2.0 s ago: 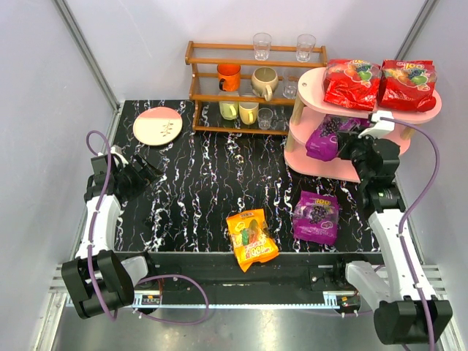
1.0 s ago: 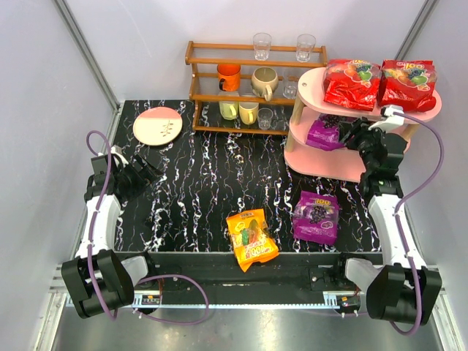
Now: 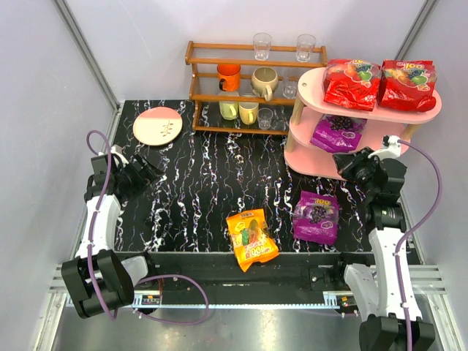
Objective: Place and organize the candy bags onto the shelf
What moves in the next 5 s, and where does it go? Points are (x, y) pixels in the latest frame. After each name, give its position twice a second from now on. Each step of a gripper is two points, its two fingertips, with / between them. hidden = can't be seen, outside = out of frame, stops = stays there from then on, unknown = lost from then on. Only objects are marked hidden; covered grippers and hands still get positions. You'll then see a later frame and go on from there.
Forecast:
purple candy bag: (316, 217) (316, 217) (316, 217) (316, 217) (316, 217) (316, 217) (315, 215) (334, 203) (357, 168) (371, 149) (372, 144)
robot's right gripper: (336, 155)/(336, 155) (338, 162)/(338, 162) (348, 150)/(348, 150) (351, 143)/(351, 143) (332, 175)/(345, 190) (324, 207)/(338, 228) (322, 224)/(324, 226) (334, 203)/(334, 203) (371, 159)/(371, 159) (375, 147)/(375, 147) (382, 139)/(382, 139)

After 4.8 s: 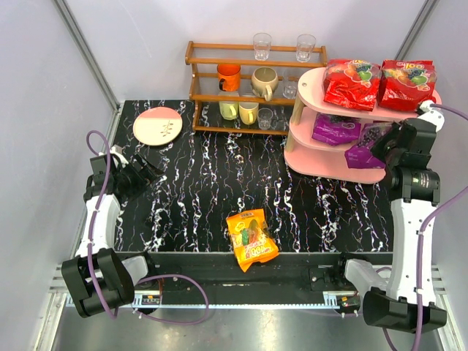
purple candy bag: (371, 146) (374, 140) (376, 136) (376, 133) (377, 132) (379, 134) stops
robot's right gripper: (379, 141)/(379, 141) (383, 136)/(383, 136) (389, 130)/(389, 130) (388, 129)/(388, 129) (389, 129)/(389, 129) (386, 124)/(394, 135) (384, 123)/(393, 136) (393, 124)/(403, 139) (399, 129)/(407, 147) (414, 142)/(414, 143) (409, 143)/(409, 143)

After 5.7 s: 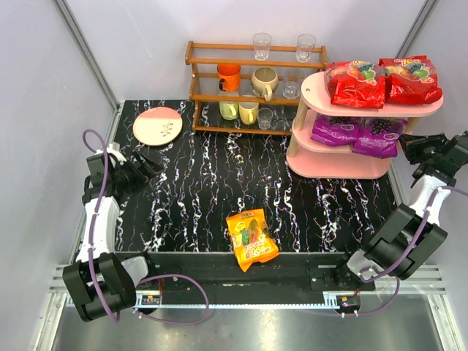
purple candy bag: (379, 135) (373, 132) (370, 131) (370, 131) (370, 131) (370, 131) (370, 131) (370, 131) (370, 131) (372, 131) (374, 131)
robot's right gripper: (400, 136)/(400, 136) (388, 133)/(388, 133) (386, 132)/(386, 132) (413, 127)/(413, 127) (355, 143)/(355, 143) (331, 154)/(331, 154) (293, 158)/(293, 158) (297, 141)/(297, 141) (300, 133)/(300, 133) (309, 132)/(309, 132) (313, 133)/(313, 133)

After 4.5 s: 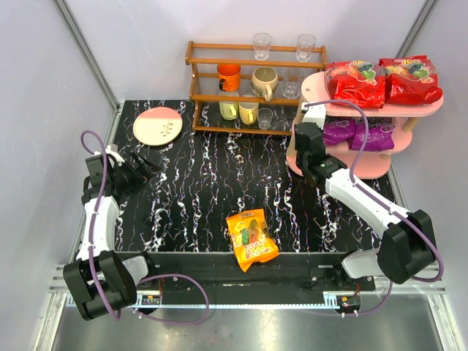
orange candy bag: (251, 238) (251, 238) (251, 238) (251, 238) (251, 238) (253, 240) (243, 230) (224, 212) (220, 211) (224, 208) (231, 199)
robot's right gripper: (310, 132)/(310, 132) (313, 133)/(313, 133) (288, 145)/(288, 145) (265, 206)/(281, 203) (257, 240)/(272, 236) (263, 251)/(275, 248) (259, 243)/(259, 243) (210, 223)/(224, 221) (228, 233)/(228, 233) (219, 244)/(219, 244) (206, 221)/(206, 221)

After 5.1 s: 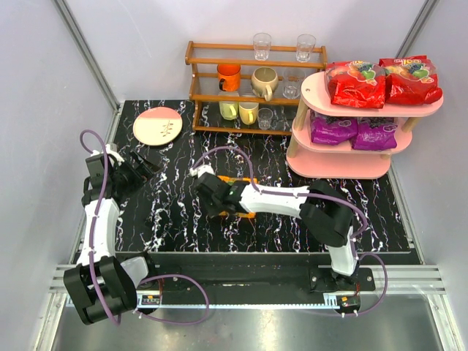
orange candy bag: (233, 197) (243, 189) (248, 187) (247, 186) (253, 190) (266, 197) (267, 197) (267, 197) (264, 197) (284, 201) (317, 207)
robot's right gripper: (211, 209)/(211, 209) (213, 179)/(213, 179) (236, 160)/(250, 157) (258, 188)/(276, 190) (260, 190)/(260, 190) (288, 167)/(288, 167) (280, 207)/(302, 209) (271, 205)/(288, 210) (277, 201)/(277, 201) (286, 171)/(286, 171) (271, 190)/(289, 187)

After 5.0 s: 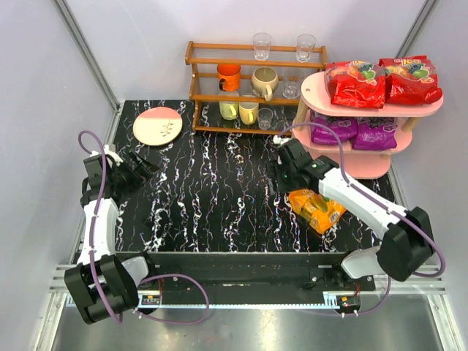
orange candy bag: (317, 207) (317, 206) (291, 202) (260, 213) (242, 222) (241, 225) (249, 219) (272, 197) (277, 201) (253, 207) (238, 213)
robot's right gripper: (271, 189)/(287, 186) (316, 186)/(341, 195) (298, 195)/(308, 200) (243, 206)/(258, 209) (253, 199)/(266, 200) (250, 211)/(259, 211) (254, 221)/(254, 221) (280, 185)/(280, 185) (284, 196)/(284, 196) (216, 219)/(232, 210) (242, 199)/(264, 195)

